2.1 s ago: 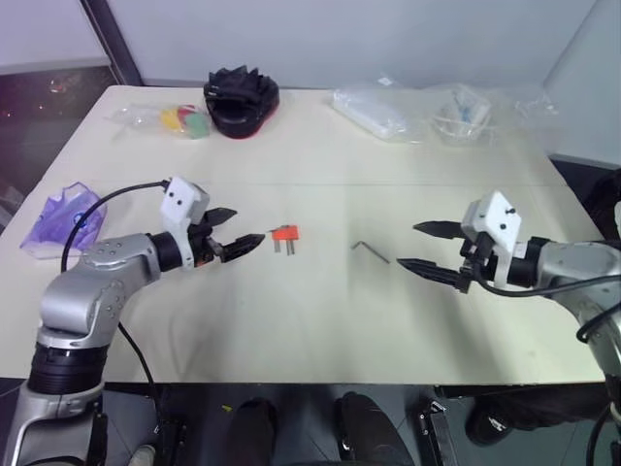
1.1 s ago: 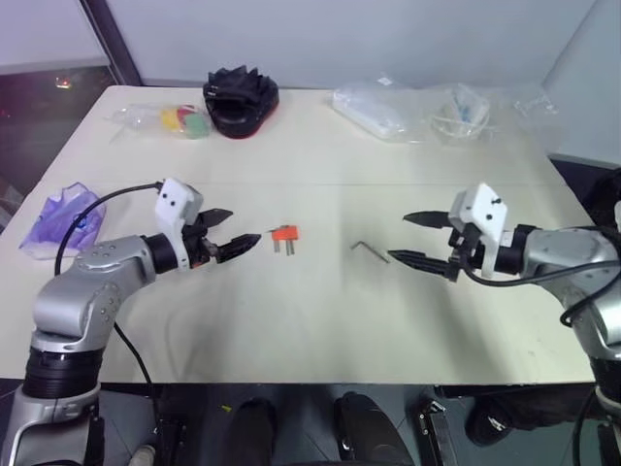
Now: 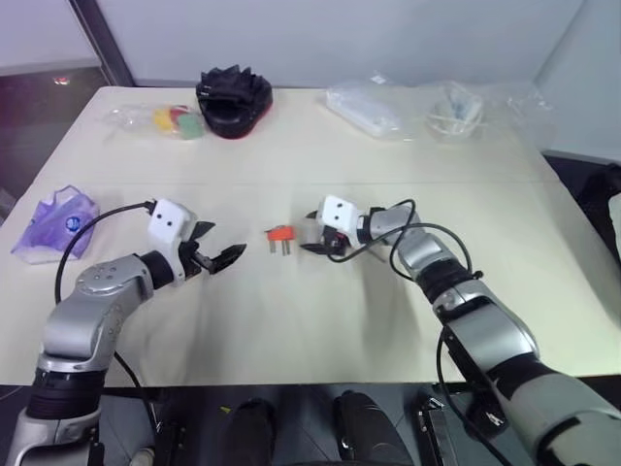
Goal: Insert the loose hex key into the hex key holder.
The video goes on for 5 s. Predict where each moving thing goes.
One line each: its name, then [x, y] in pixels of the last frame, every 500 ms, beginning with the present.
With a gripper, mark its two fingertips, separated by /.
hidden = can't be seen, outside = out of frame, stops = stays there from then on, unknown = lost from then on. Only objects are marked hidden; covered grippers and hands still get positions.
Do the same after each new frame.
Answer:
orange hex key holder: [280, 237] [274, 237] [270, 238] [272, 235] [293, 213] [306, 195] [298, 198] [305, 202] [305, 202] [290, 198] [275, 193]
left gripper: [216, 224]/[246, 245] [211, 222]/[244, 242] [205, 222]/[239, 243] [202, 219]/[237, 239] [227, 198]/[259, 220] [268, 181]/[294, 208] [297, 181]/[319, 214] [310, 187]/[317, 196] [309, 188]/[316, 197] [296, 184]/[303, 193] [280, 181]/[288, 189]
right gripper: [305, 217]/[299, 247] [293, 217]/[286, 246] [279, 224]/[273, 248] [278, 226]/[276, 238] [300, 203]/[300, 218] [314, 186]/[317, 205] [310, 187]/[312, 207] [313, 189]/[316, 209] [313, 190]/[317, 211] [337, 197]/[328, 225] [366, 214]/[342, 242]

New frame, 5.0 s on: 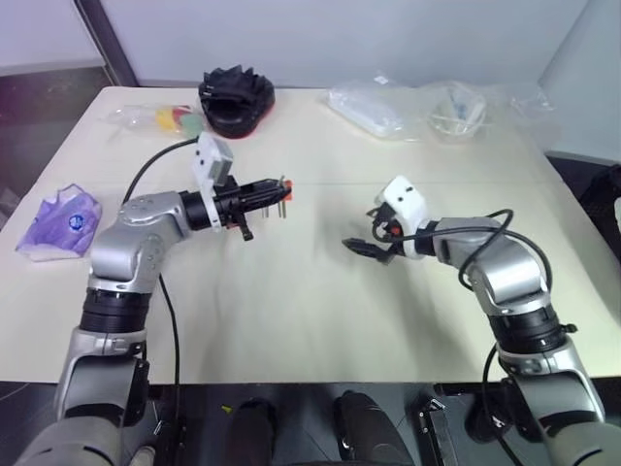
orange hex key holder: [275, 193] [274, 195] [273, 194] [282, 195] [288, 177] [290, 174] [291, 172] stops
metal hex key: [368, 250] [368, 250] [370, 249] [368, 118] [320, 113] [310, 116] [306, 119] [305, 122] [304, 125] [305, 127] [306, 130]
left gripper: [280, 181]/[288, 189] [280, 182]/[287, 191] [278, 182]/[286, 190] [288, 183]/[296, 192] [294, 164]/[302, 173] [296, 159]/[303, 169] [296, 158]/[303, 168] [297, 157]/[304, 166] stops
right gripper: [366, 214]/[342, 242] [368, 225]/[347, 250] [364, 235]/[358, 240] [374, 98]/[368, 100] [327, 90]/[321, 93] [315, 93]/[309, 96] [311, 96]/[305, 99] [309, 100]/[304, 103] [308, 103]/[302, 106] [310, 106]/[304, 109] [311, 109]/[306, 112]

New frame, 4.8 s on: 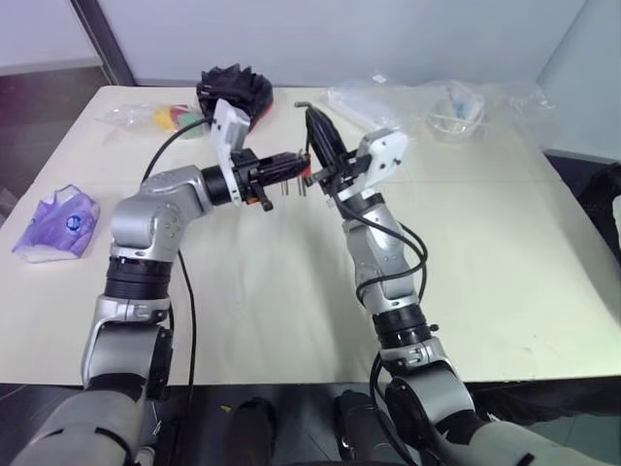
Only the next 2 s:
orange hex key holder: [295, 169] [293, 171] [293, 168] [306, 182] [337, 227]
metal hex key: [307, 127] [306, 134] [304, 162] [318, 182] [344, 228]
left gripper: [300, 153]/[308, 163] [299, 156]/[307, 166] [298, 153]/[306, 163] [311, 168]/[320, 176] [345, 216]/[353, 221]
right gripper: [312, 106]/[307, 110] [310, 113]/[304, 116] [321, 120]/[284, 135] [391, 159]/[346, 174] [451, 188]/[401, 199]

